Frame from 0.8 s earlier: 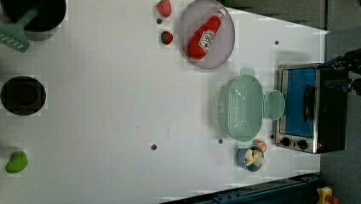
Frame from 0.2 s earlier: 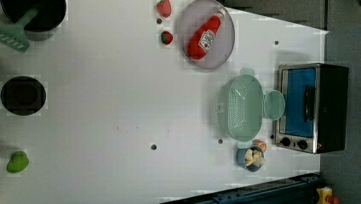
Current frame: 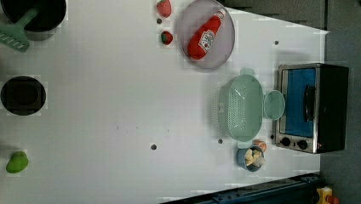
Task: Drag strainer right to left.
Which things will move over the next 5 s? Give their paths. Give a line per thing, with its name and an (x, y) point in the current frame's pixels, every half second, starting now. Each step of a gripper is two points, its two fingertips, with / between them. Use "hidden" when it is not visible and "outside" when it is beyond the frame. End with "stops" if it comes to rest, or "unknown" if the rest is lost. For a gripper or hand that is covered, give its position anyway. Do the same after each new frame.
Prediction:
green oval strainer: (240, 108) (240, 108) (240, 108) (239, 107) (237, 106) (232, 105) (221, 105) (207, 105) (193, 105) (167, 106) (158, 109)
black two-finger gripper: outside (266, 120)/(277, 144) (245, 101)/(251, 124) (233, 94)/(236, 117) (228, 96)/(229, 119) (221, 95)/(221, 119) (208, 93)/(207, 119) (191, 93)/(190, 119) (175, 92)/(174, 119) (151, 94)/(153, 121) (133, 95)/(136, 124)

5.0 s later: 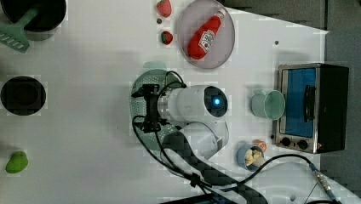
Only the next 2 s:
green oval strainer: (157, 109) (147, 108) (140, 108) stops
black two-finger gripper: (131, 95)/(134, 124) (121, 96)/(125, 125) (130, 89)/(135, 119) (199, 60)/(206, 95) (234, 46)/(243, 82)

